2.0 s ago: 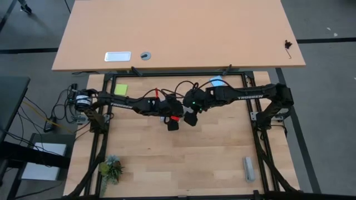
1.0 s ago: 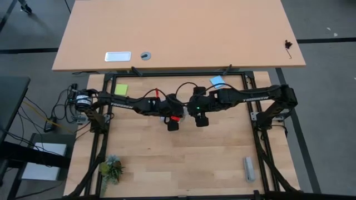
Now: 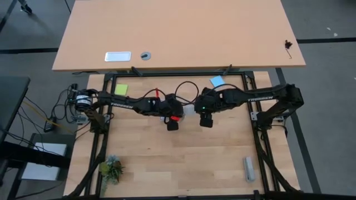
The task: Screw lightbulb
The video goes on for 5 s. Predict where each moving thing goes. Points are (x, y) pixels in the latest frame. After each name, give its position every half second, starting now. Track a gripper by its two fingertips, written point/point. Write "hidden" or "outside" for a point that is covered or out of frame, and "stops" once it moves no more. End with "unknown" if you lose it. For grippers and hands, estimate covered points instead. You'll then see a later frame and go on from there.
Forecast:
robot's right gripper: (200, 114)/(201, 106) (194, 113)/(194, 113) (197, 111)/(197, 109) (194, 113)/(194, 112) (194, 109)/(195, 106) (190, 113)/(193, 104) (187, 114)/(190, 104) (186, 114)/(189, 104) (184, 115)/(187, 104) stops

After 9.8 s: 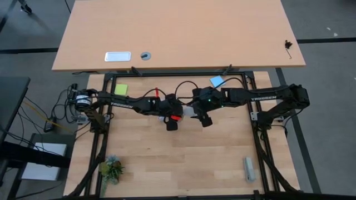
white light bulb: (188, 112) (189, 112) (187, 111) (187, 111) (188, 112) (188, 112) hidden hidden hidden (220, 109) (224, 121)
round metal lamp socket: (176, 116) (177, 117) (177, 117) (177, 116) (178, 116) (178, 116) (181, 115) (181, 118) (180, 118) (183, 119) (183, 119)
robot's right gripper: (190, 116)/(187, 105) (188, 118)/(187, 105) (186, 116)/(190, 106) (187, 115)/(187, 105) (189, 115)/(185, 104) (190, 118)/(187, 106) (199, 116)/(198, 113) (197, 118)/(197, 117) (201, 108)/(201, 108) (211, 104)/(211, 103) (217, 111)/(217, 111)

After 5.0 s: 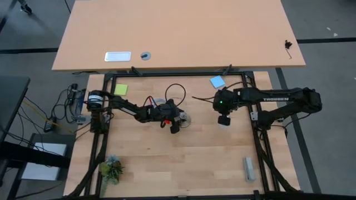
white light bulb: (224, 121) (240, 121) (245, 116) (245, 116) (245, 116) (245, 117) (244, 117) (234, 117) (205, 118) (196, 118) (197, 112)
robot's left gripper: (184, 111)/(186, 120) (184, 108)/(186, 117) (183, 108)/(186, 118) (183, 108)/(185, 118) (183, 108)/(185, 118) (183, 108)/(185, 117) (182, 107)/(185, 116) (180, 103)/(183, 113) stops
robot's right gripper: (217, 111)/(217, 111) (227, 114)/(229, 111) (233, 113)/(234, 107) (238, 115)/(240, 108) (236, 117)/(239, 111) (236, 117)/(239, 111) (237, 117)/(240, 112) (229, 117)/(230, 114) (196, 114)/(198, 113) (187, 114)/(189, 113) (186, 109)/(190, 106)

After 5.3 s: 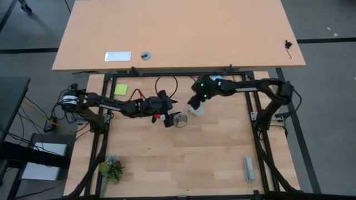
robot's left gripper: (178, 102)/(181, 112) (175, 104)/(176, 108) (173, 105)/(173, 105) (172, 105)/(172, 105) (163, 105)/(163, 105) (150, 107)/(150, 107) (149, 109)/(149, 109) (148, 116)/(148, 116) (146, 123)/(146, 123) (144, 122)/(144, 122) (140, 118)/(140, 118)
robot's right gripper: (187, 104)/(191, 100) (194, 102)/(194, 101) (191, 106)/(191, 105) (191, 108)/(191, 108) (196, 108)/(196, 108) (208, 106)/(208, 106) (211, 106)/(211, 106) (214, 111)/(214, 111) (215, 116)/(215, 116) (220, 117)/(220, 117) (224, 116)/(224, 116)

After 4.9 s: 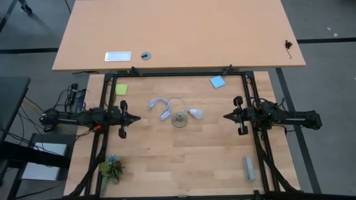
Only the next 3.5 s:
robot's left gripper: (141, 119)/(141, 119) (140, 118)/(140, 118) (140, 116)/(140, 117) (139, 112)/(139, 113) (139, 110)/(139, 110) stops

